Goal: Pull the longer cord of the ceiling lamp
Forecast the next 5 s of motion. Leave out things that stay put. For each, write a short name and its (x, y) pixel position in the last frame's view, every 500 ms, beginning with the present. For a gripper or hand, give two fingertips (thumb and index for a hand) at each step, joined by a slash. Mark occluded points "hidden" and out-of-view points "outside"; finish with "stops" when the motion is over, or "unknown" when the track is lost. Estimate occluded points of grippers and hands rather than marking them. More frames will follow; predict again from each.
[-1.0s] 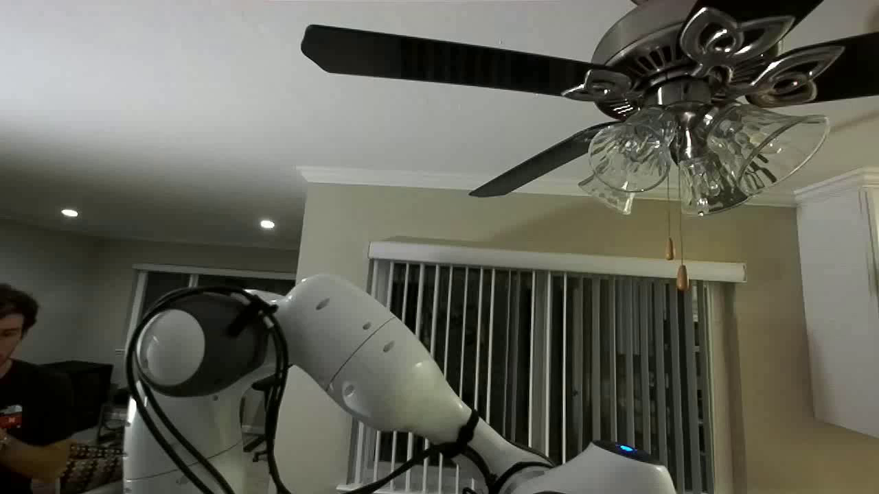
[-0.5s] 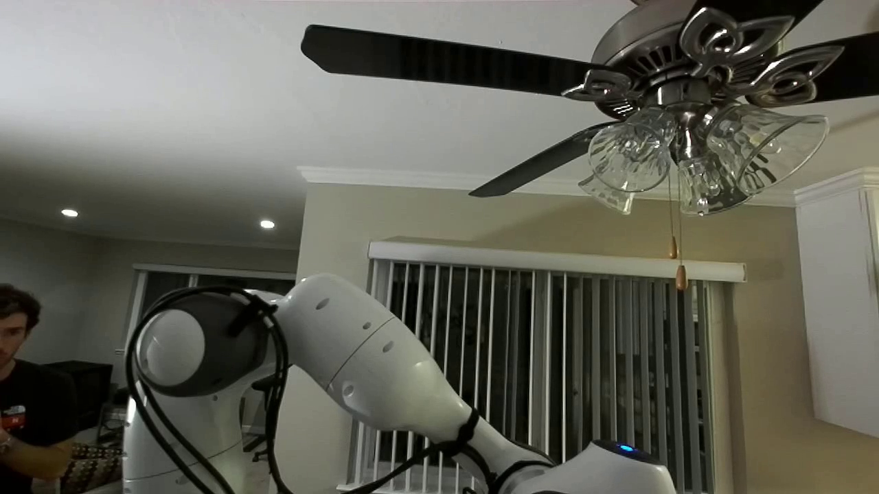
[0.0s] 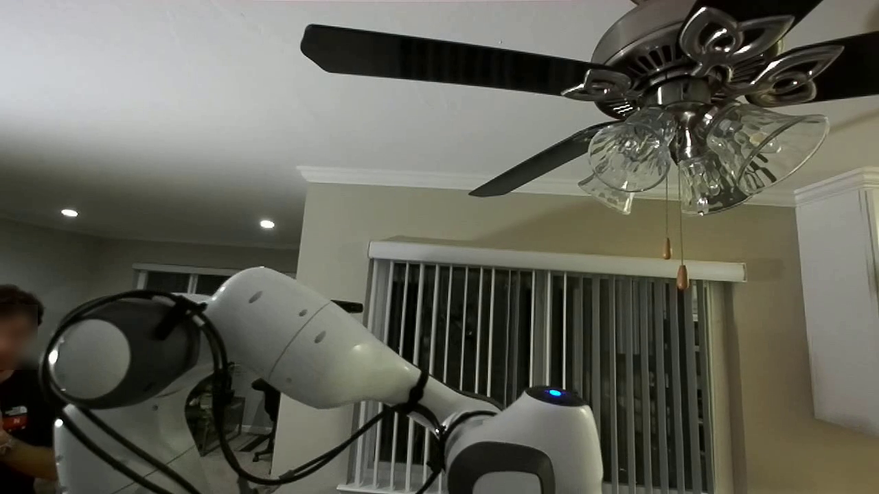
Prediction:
person's hand: outside outside outside outside outside (65, 437)/(41, 437) (88, 436)/(52, 435) stops
gripper: outside outside (539, 417)/(501, 407) (550, 408)/(513, 399) (565, 322)/(532, 319) (618, 265)/(586, 271) (689, 245)/(654, 260) (681, 282)/(648, 293) (679, 285)/(646, 296) (689, 277)/(656, 286) (700, 279)/(681, 284)

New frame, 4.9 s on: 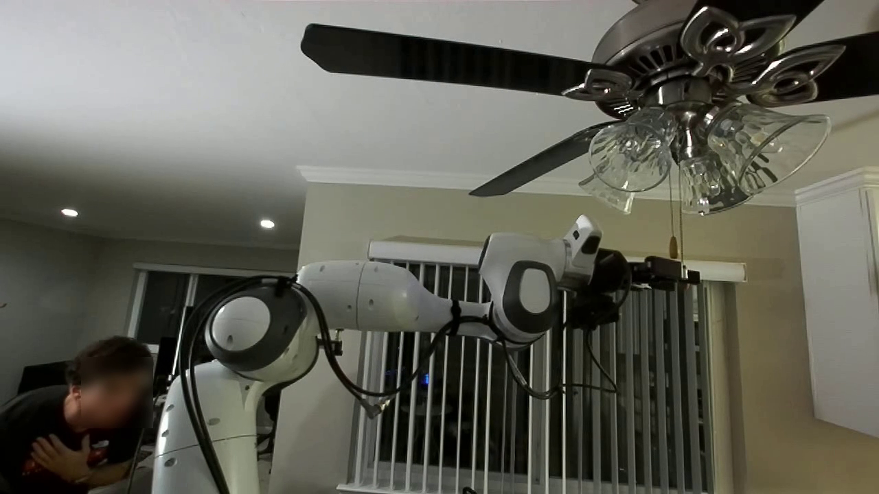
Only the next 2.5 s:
longer pull cord with wooden knob: (683, 258) (683, 258) (687, 261) (691, 263) (674, 255) (656, 246)
person's hand: (88, 436)/(52, 435) (86, 439)/(51, 438) (77, 449)/(40, 449) (74, 446)/(37, 447) (70, 425)/(34, 425) (67, 404)/(31, 402)
gripper: (698, 279)/(675, 285) (698, 281)/(691, 283) (705, 288)/(697, 290) (717, 289)/(709, 291) (719, 327)/(693, 328) (684, 376)/(647, 369)

